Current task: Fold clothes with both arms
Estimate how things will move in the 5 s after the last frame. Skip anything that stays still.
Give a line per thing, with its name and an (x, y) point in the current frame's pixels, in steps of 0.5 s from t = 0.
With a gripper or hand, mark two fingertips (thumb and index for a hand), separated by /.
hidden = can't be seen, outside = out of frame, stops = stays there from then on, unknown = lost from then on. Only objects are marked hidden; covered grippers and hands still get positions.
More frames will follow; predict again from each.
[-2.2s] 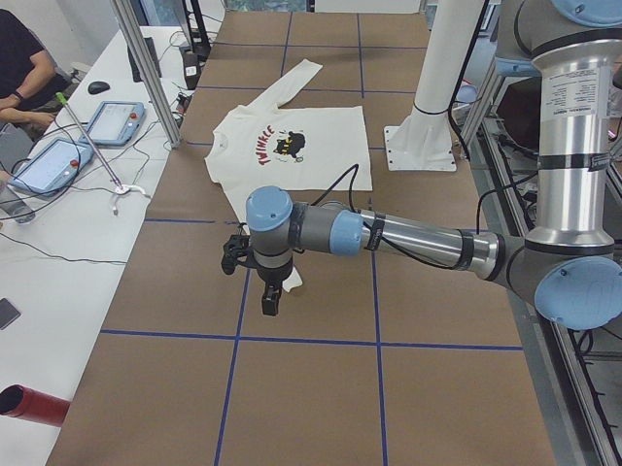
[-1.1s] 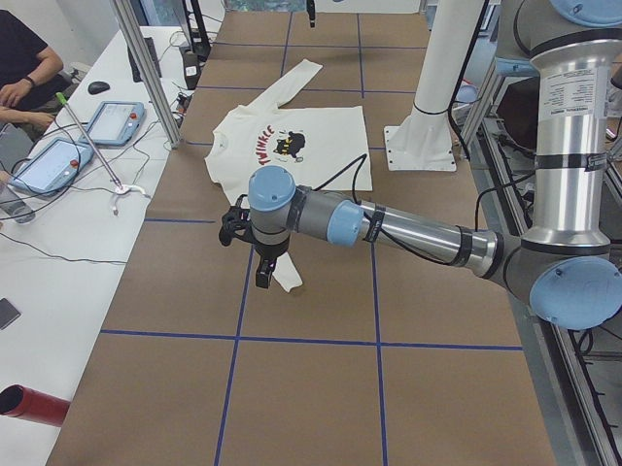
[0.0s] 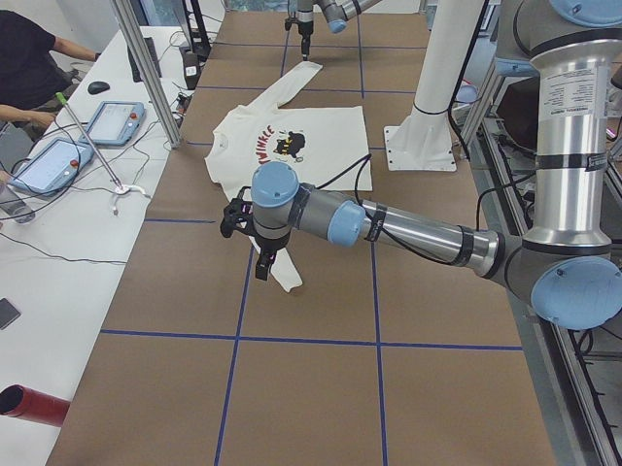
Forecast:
human hand on the left: (48, 115)/(54, 120) (48, 115)/(54, 121) (48, 115)/(54, 121) (48, 115)/(53, 121) (48, 115)/(53, 121) (48, 115)/(53, 121) (48, 112)/(54, 118) (51, 100)/(59, 106) (54, 88)/(63, 95) (41, 91)/(48, 100) (28, 93)/(34, 104)
human hand on the right: (96, 53)/(102, 57) (96, 53)/(102, 57) (96, 53)/(101, 57) (95, 52)/(101, 57) (95, 54)/(100, 59) (95, 53)/(101, 58) (92, 55)/(98, 60) (74, 72)/(78, 79) (56, 88)/(58, 97) (45, 91)/(47, 101) (34, 93)/(35, 105)
robot's left gripper: (265, 274)/(276, 243) (265, 275)/(276, 244) (265, 275)/(276, 244) (266, 276)/(277, 245) (266, 275)/(277, 244) (266, 272)/(277, 241) (264, 270)/(276, 239) (263, 267)/(275, 237) (273, 258)/(281, 230) (276, 285)/(281, 257) (282, 293)/(285, 271)
robot's right gripper: (307, 62)/(308, 56) (307, 64)/(309, 58) (306, 64)/(306, 61) (303, 63)/(303, 63) (291, 63)/(291, 63) (274, 76)/(274, 76) (270, 116)/(270, 116) (270, 152)/(270, 151) (270, 162)/(275, 158) (259, 132)/(270, 126) (266, 106)/(276, 101)

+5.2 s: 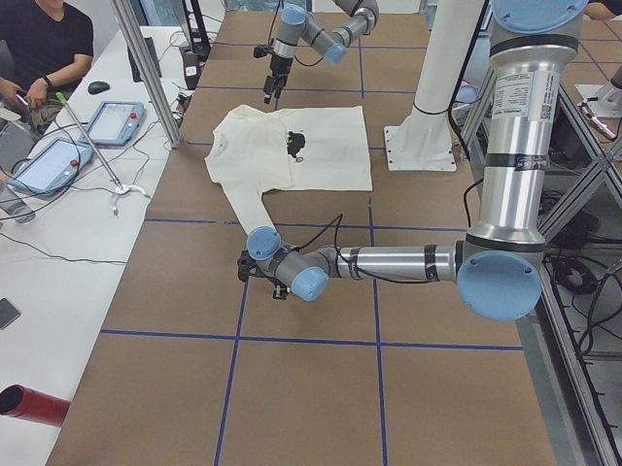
human hand on the left: (22, 94)/(27, 106) (22, 96)/(26, 108) (22, 98)/(26, 110) (26, 96)/(33, 106) (46, 82)/(54, 91) (67, 69)/(74, 76) (74, 67)/(82, 73) (73, 73)/(81, 79) (70, 82)/(78, 86) (66, 90)/(74, 94) (66, 90)/(74, 94)
human hand on the right: (29, 94)/(30, 107) (28, 92)/(28, 104) (26, 91)/(25, 102) (28, 90)/(26, 100) (45, 86)/(43, 96) (63, 82)/(59, 92) stops
robot's left gripper: (285, 294)/(287, 274) (289, 292)/(291, 277) (287, 273)/(288, 273) (271, 181)/(271, 181) (277, 102)/(277, 101) (284, 88)/(284, 87) (291, 97)/(289, 87) (300, 106)/(297, 89) (299, 122)/(301, 104) (299, 131)/(301, 113) (299, 134)/(301, 116)
robot's right gripper: (267, 105)/(277, 99) (269, 104)/(278, 99) (269, 104)/(278, 99) (270, 94)/(279, 90) (275, 57)/(282, 53) (285, 35)/(291, 32) (287, 33)/(293, 30) (293, 44)/(300, 40) (318, 80)/(327, 75) (345, 104)/(354, 99) (357, 111)/(366, 105)

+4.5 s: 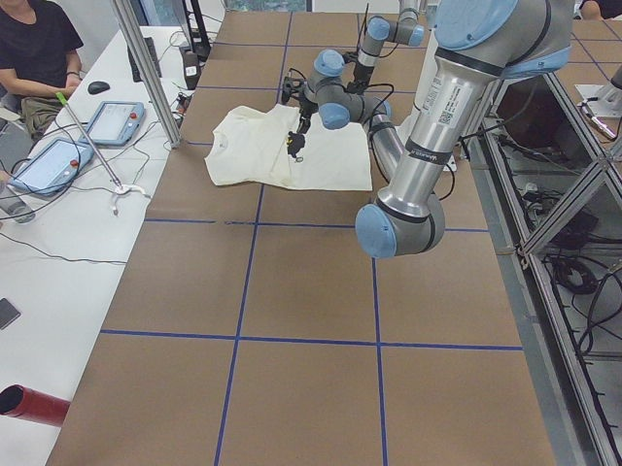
robot's left gripper: (299, 132)/(301, 114) (299, 135)/(301, 117) (299, 136)/(301, 117) (299, 138)/(301, 120) (300, 142)/(302, 123) (300, 142)/(302, 124) (303, 144)/(303, 126) (337, 163)/(331, 147) (364, 178)/(357, 165) (369, 191)/(363, 180) (370, 192)/(365, 185)
robot's right gripper: (346, 105)/(356, 99) (357, 111)/(366, 105) (358, 111)/(367, 105) (359, 112)/(367, 105) (360, 112)/(365, 108) (359, 109)/(361, 108) (360, 107)/(360, 106) (365, 103)/(365, 103) (369, 102)/(369, 102) stops

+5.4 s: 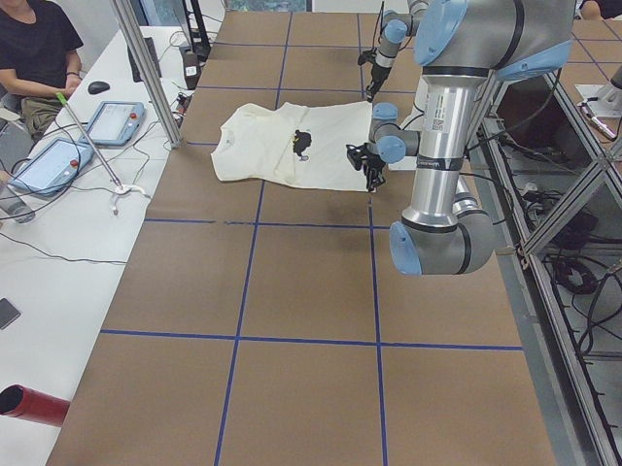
cream long-sleeve shirt: (294, 146) (295, 146) (296, 145) (299, 144) (301, 142) (299, 142) (290, 142) (281, 143) (276, 143) (271, 144) (270, 144)
robot's left gripper: (371, 191)/(369, 188) (373, 192)/(369, 186) (374, 193)/(371, 188) (373, 189)/(373, 189) (379, 178)/(379, 178) (384, 155)/(384, 155) (341, 138)/(341, 137) (293, 146)/(293, 146) (260, 158)/(260, 158) (248, 169)/(248, 169) (244, 176)/(244, 176)
robot's right gripper: (370, 102)/(370, 102) (370, 102)/(370, 102) (370, 102)/(370, 102) (370, 102)/(370, 102) (372, 101)/(372, 101) (369, 89)/(370, 89) (340, 78)/(340, 78) (307, 79)/(307, 79) (280, 89)/(280, 89) (263, 95)/(263, 95) (260, 101)/(260, 100)

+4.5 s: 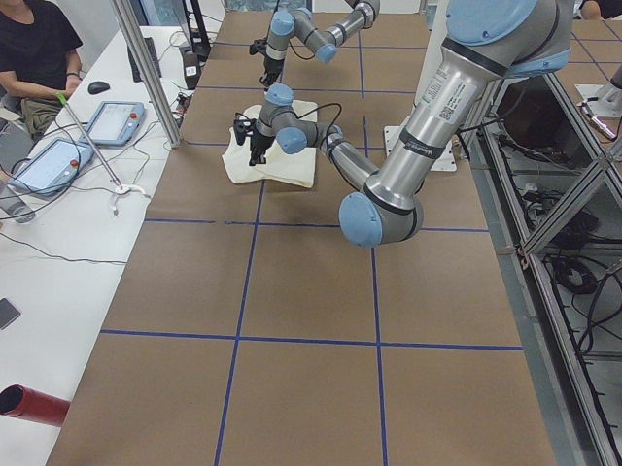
cream long-sleeve shirt: (271, 144) (270, 144) (269, 145) (268, 146) (268, 146) (268, 146) (269, 145) (271, 144) (283, 141) (305, 134) (328, 127)
robot's left gripper: (248, 170)/(248, 170) (244, 177)/(244, 177) (243, 183)/(243, 181) (242, 182)/(241, 171) (246, 173)/(244, 162) (247, 170)/(245, 158) (244, 167)/(243, 156) (243, 164)/(242, 153) (243, 164)/(242, 152) (255, 152)/(254, 141) (296, 142)/(293, 130)
robot's right gripper: (262, 96)/(262, 96) (260, 101)/(260, 101) (260, 102)/(260, 101) (256, 103)/(263, 96) (282, 99)/(291, 93) (297, 105)/(307, 99) (303, 108)/(313, 103) (312, 108)/(313, 107) (331, 101)/(332, 101) (386, 92)/(386, 92) (384, 91)/(388, 85)

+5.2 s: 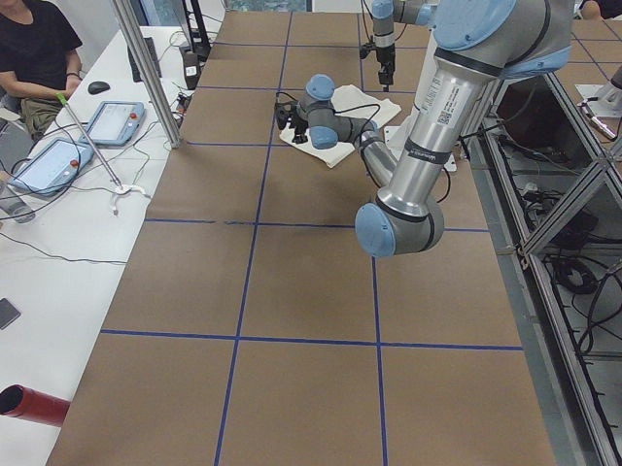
cream long-sleeve shirt: (338, 124) (338, 124) (338, 124) (334, 126) (317, 133) (301, 139) (288, 145) stops
robot's left gripper: (313, 149)/(308, 137) (333, 162)/(326, 151) (334, 164)/(328, 155) (327, 165)/(327, 165) (288, 161)/(287, 161) (231, 148)/(231, 147) (235, 141)/(232, 128) (245, 138)/(241, 124) (248, 136)/(244, 122) stops
robot's right gripper: (360, 87)/(369, 80) (324, 82)/(335, 77) (319, 81)/(331, 76) (319, 81)/(330, 76) (318, 82)/(329, 77) (318, 86)/(329, 81) (326, 101)/(336, 96) (334, 118)/(345, 112) (332, 126)/(343, 120) stops

